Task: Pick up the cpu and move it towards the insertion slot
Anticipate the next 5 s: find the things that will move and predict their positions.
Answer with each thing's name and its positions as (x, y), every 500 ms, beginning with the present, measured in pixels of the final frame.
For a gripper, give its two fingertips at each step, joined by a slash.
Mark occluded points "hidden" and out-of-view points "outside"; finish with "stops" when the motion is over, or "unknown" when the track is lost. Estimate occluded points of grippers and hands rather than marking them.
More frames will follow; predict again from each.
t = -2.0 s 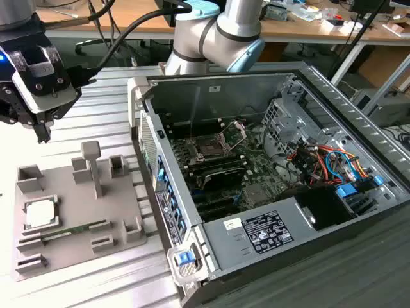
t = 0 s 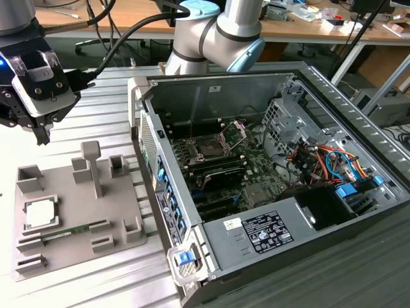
gripper: (46, 141)/(46, 141) (47, 142)/(46, 142) (47, 142)/(47, 143) (47, 144)/(47, 144) (47, 145)/(46, 146) (46, 147)/(46, 147) (46, 149)/(45, 149) (46, 151)/(46, 151) (46, 153)/(46, 153) (46, 155)/(45, 155) (45, 158)/(45, 158)

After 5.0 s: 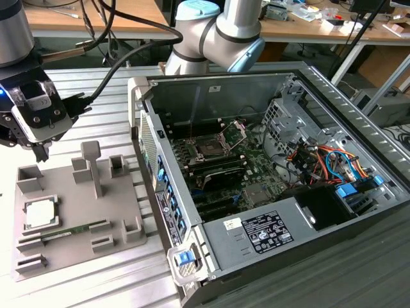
gripper: (45, 158)/(45, 158) (45, 162)/(44, 162) (45, 165)/(44, 165) (45, 168)/(44, 168) (45, 170)/(44, 170) (45, 173)/(45, 173) (45, 175)/(45, 175) (45, 178)/(45, 178) (45, 180)/(45, 180) (44, 183)/(44, 183) (44, 185)/(43, 185)

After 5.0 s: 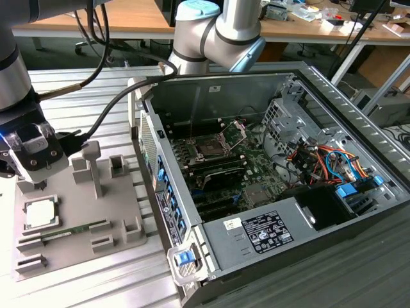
gripper: (44, 185)/(43, 185) (43, 187)/(43, 187) (43, 189)/(43, 189) (43, 191)/(43, 191) (44, 192)/(43, 192) (44, 193)/(44, 193) (45, 194)/(44, 194) (45, 195)/(44, 195) (45, 196)/(45, 197) stops

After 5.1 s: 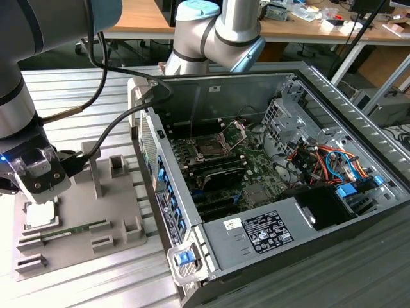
gripper: (46, 199)/(46, 199) (46, 200)/(46, 200) (46, 201)/(46, 201) (47, 202)/(47, 202) (45, 203)/(45, 203) (44, 205)/(43, 205) (43, 205)/(42, 205) (41, 204)/(41, 204) (40, 205)/(39, 205) (39, 208)/(39, 208) (40, 209)/(39, 209)

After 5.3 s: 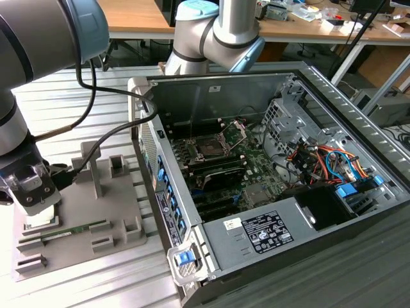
gripper: (40, 209)/(40, 209) (41, 210)/(40, 210) (41, 211)/(41, 211) (42, 212)/(41, 212) (42, 212)/(41, 212) (46, 211)/(37, 213) (55, 208)/(27, 215) (57, 208)/(25, 215) (58, 209)/(26, 217) stops

